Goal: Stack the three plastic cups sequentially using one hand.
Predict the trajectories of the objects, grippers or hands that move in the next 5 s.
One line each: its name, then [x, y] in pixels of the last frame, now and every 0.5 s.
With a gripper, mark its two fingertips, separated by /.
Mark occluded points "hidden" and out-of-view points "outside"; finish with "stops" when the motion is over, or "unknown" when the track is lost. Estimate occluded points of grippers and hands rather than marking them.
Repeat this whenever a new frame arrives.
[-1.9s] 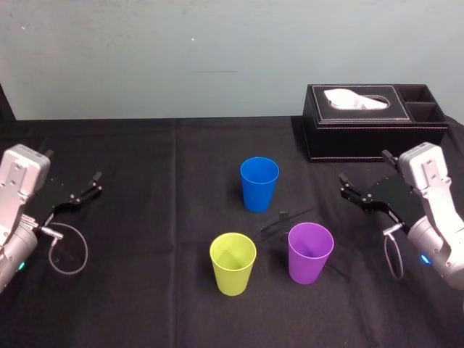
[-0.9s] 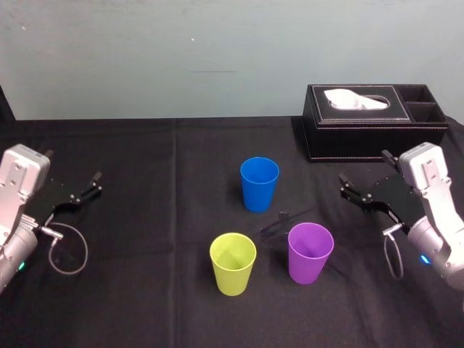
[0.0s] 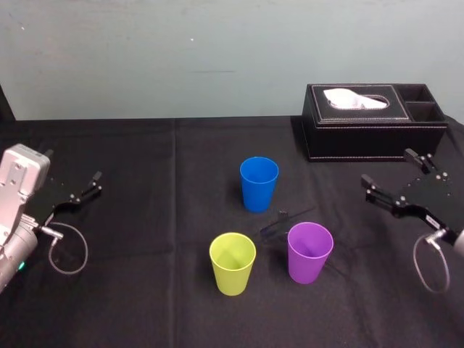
robot's right gripper: [361, 172]/[402, 150] [362, 210]/[397, 179] [355, 249]/[386, 214] [336, 271]/[365, 235] [324, 273]/[351, 239] [314, 271]/[341, 238] [304, 267]/[331, 235] [295, 265]/[322, 234] [288, 260]/[315, 230] [291, 257]/[313, 233] [292, 256]/[312, 234]

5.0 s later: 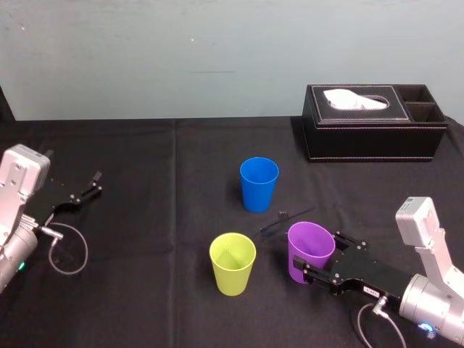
purple plastic cup: [310, 252] [317, 243] [328, 203] [312, 171] [288, 152] [269, 149] [264, 146] [263, 148] [262, 150] [261, 155] [261, 160]
robot's right gripper: [292, 256]/[312, 234] [297, 250]/[318, 229] [310, 205]/[333, 185] [296, 165]/[321, 147] [266, 150]/[291, 133] [248, 148]/[273, 130] [245, 144]/[270, 128] [245, 145]/[269, 129] [245, 149]/[268, 133] [244, 154]/[267, 138] [244, 157]/[267, 141]

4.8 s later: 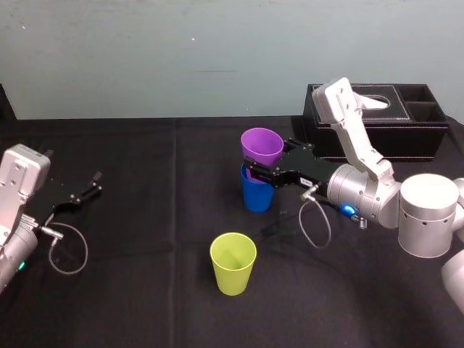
purple plastic cup: [261, 157] [260, 164] [260, 171] [259, 178] stops
robot's right gripper: [244, 156]/[267, 141] [243, 157]/[269, 140] [240, 159]/[272, 138] [242, 158]/[274, 136] [263, 173]/[294, 148] [272, 221]/[298, 189] [273, 260]/[295, 223] [260, 284]/[280, 245] [250, 285]/[270, 245] [241, 283]/[261, 244] [233, 280]/[253, 242]

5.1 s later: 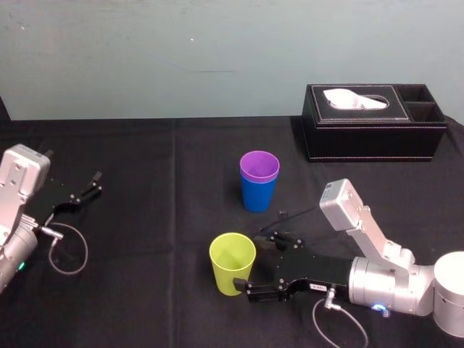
lime green plastic cup: [233, 263] [233, 263] [233, 263] [233, 263] [233, 263] [243, 243] [258, 213] [271, 173] [275, 148] [271, 144] [267, 141]
robot's right gripper: [231, 280]/[251, 241] [221, 281]/[241, 242] [217, 277]/[237, 239] [219, 272]/[235, 243] [219, 271]/[234, 244] [222, 263]/[238, 236] [242, 219]/[262, 194] [258, 169]/[280, 148] [258, 151]/[281, 131] [254, 145]/[277, 126] [251, 142]/[274, 124]

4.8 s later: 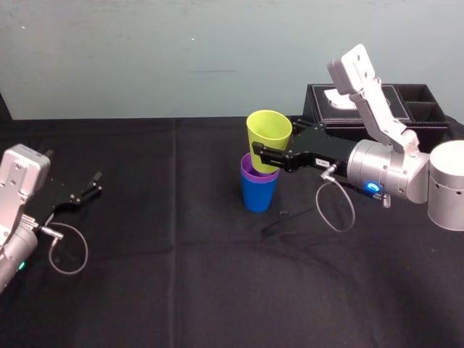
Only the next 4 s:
lime green plastic cup: [268, 141] [265, 141] [264, 143] [263, 146] [262, 151] [261, 160] [260, 168] [260, 173] [260, 173]
robot's right gripper: [252, 142]/[275, 124] [249, 143]/[272, 125] [248, 144]/[271, 126] [248, 146]/[270, 128] [246, 153]/[268, 135] [245, 157]/[268, 139] [242, 160]/[272, 136] [249, 158]/[279, 135] [297, 162]/[328, 140]

